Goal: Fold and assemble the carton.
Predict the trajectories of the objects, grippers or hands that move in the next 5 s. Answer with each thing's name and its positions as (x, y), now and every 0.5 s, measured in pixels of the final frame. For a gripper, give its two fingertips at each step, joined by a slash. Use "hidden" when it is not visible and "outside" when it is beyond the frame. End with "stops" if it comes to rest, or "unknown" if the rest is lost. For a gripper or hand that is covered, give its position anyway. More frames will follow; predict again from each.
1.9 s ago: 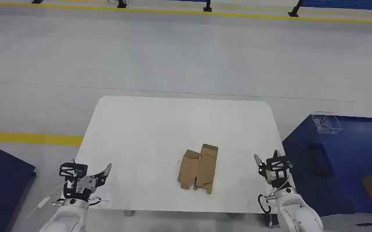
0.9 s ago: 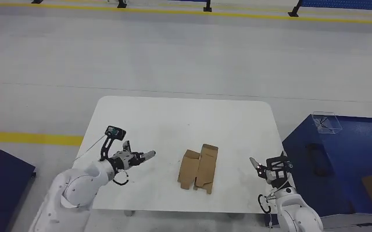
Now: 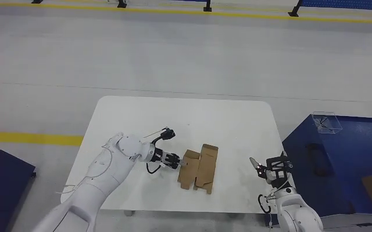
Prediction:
brown cardboard carton: (199, 169) (199, 169) (202, 163) (204, 145) (204, 145) (204, 145) (206, 150) (212, 159) (214, 161) (214, 166) (213, 174)
robot's left gripper: (180, 163)/(188, 164) (183, 167)/(191, 167) (191, 161)/(191, 161) (192, 144)/(192, 143) (192, 144)/(192, 143) (192, 144)/(192, 143) (194, 149)/(194, 149) (199, 158)/(199, 158) (201, 159)/(201, 159) (181, 147)/(180, 141) (165, 147)/(165, 135)
robot's right gripper: (248, 159)/(282, 153) (248, 159)/(282, 153) (248, 159)/(282, 153) (248, 159)/(282, 153) (248, 159)/(282, 153) (248, 159)/(282, 153) (255, 148)/(281, 147) (239, 152)/(234, 162) (223, 154)/(221, 158) (222, 158)/(222, 158) (222, 157)/(221, 157)

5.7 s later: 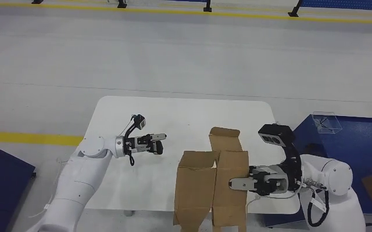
brown cardboard carton: (212, 186) (218, 165) (224, 144) (260, 107) (221, 157) (212, 160) (218, 160) (224, 161) (230, 161) (227, 157) (223, 153)
robot's right gripper: (228, 184)/(228, 184) (248, 158)/(247, 158) (235, 143)/(235, 144) (258, 118)/(258, 119) (233, 154)/(233, 154) (223, 161)/(222, 160) (239, 140)/(239, 139) (256, 132)/(257, 131) (238, 157)/(238, 157) (260, 133)/(260, 132) (232, 151)/(232, 151)

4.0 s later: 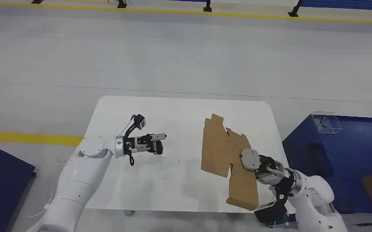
brown cardboard carton: (230, 161) (227, 157) (223, 153) (223, 151) (236, 154) (229, 157) (216, 160) (203, 164) (192, 166) (186, 164) (186, 169)
robot's left gripper: (165, 147)/(165, 135) (165, 147)/(165, 135) (165, 147)/(165, 135) (165, 147)/(165, 135) (165, 147)/(165, 135) (165, 147)/(165, 135) (158, 137)/(148, 118) (167, 152)/(167, 137) (178, 157)/(177, 150) (178, 156)/(178, 156) (178, 162)/(178, 162)
robot's right gripper: (238, 157)/(238, 157) (260, 133)/(260, 132) (232, 151)/(232, 151) (244, 146)/(243, 146) (244, 154)/(244, 155) (244, 134)/(244, 135) (238, 142)/(238, 142) (211, 162)/(211, 162) (202, 165)/(201, 165) (200, 161)/(198, 165) (226, 134)/(209, 161)

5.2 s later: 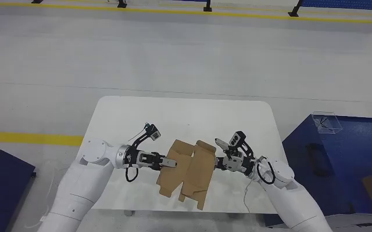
brown cardboard carton: (187, 173) (187, 172) (193, 166) (198, 159) (201, 158) (202, 157) (203, 150) (212, 142) (214, 135) (214, 131) (212, 132)
robot's left gripper: (178, 164)/(178, 164) (177, 165)/(177, 165) (166, 150)/(166, 140) (180, 160)/(179, 167) (179, 153)/(176, 162) (193, 157)/(193, 182) (194, 146)/(198, 172) (198, 150)/(204, 179) (204, 153)/(210, 186) (192, 144)/(197, 178) (187, 123)/(202, 166)
robot's right gripper: (217, 138)/(204, 162) (205, 150)/(204, 151) (213, 143)/(213, 143) (211, 141)/(210, 141) (208, 142)/(208, 143) (203, 138)/(203, 138) (205, 131)/(205, 132) (214, 119)/(214, 119) (214, 118)/(214, 119) (226, 108)/(226, 109) (219, 115)/(219, 115)

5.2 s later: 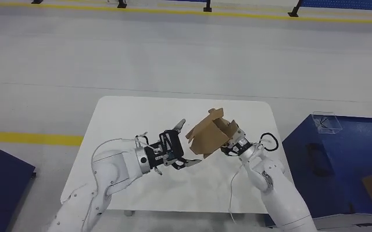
brown cardboard carton: (211, 133) (214, 131) (215, 129) (215, 132) (213, 134) (212, 132) (205, 130) (200, 127) (202, 123) (209, 134) (216, 149)
robot's left gripper: (187, 121)/(202, 164) (163, 105)/(186, 136) (178, 112)/(198, 140) (188, 117)/(204, 143) (198, 121)/(206, 137) (202, 127)/(202, 127) (193, 121)/(193, 121) (194, 121)/(194, 121) (189, 119)/(189, 119) (200, 137)/(200, 137) (205, 147)/(205, 147)
robot's right gripper: (216, 117)/(216, 117) (213, 120)/(213, 120) (210, 122)/(210, 122) (208, 124)/(208, 124) (205, 127)/(205, 127) (209, 125)/(199, 132) (265, 101)/(232, 121) (274, 99)/(237, 119) (281, 100)/(239, 128) (274, 101)/(235, 130) (253, 114)/(222, 150)

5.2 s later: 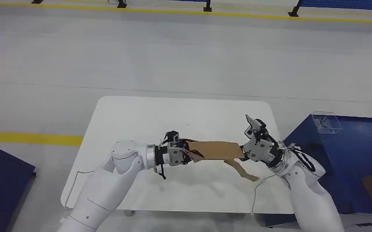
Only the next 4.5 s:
brown cardboard carton: (217, 154) (221, 153) (223, 155) (233, 140) (231, 137) (223, 148) (219, 156) (220, 155) (220, 152) (224, 147)
robot's left gripper: (206, 150)/(206, 150) (209, 157)/(209, 157) (211, 160)/(211, 160) (206, 164)/(208, 143) (194, 158)/(194, 129) (191, 139)/(198, 143) (196, 142)/(222, 150) (194, 140)/(219, 146) (207, 145)/(234, 159) (194, 135)/(220, 149)
robot's right gripper: (248, 114)/(219, 150) (241, 114)/(217, 149) (226, 134)/(219, 146) (231, 124)/(230, 125) (235, 125)/(235, 125) (221, 144)/(221, 144) (223, 147)/(222, 147) (224, 147)/(224, 147) (218, 151)/(218, 151) (228, 138)/(228, 138)

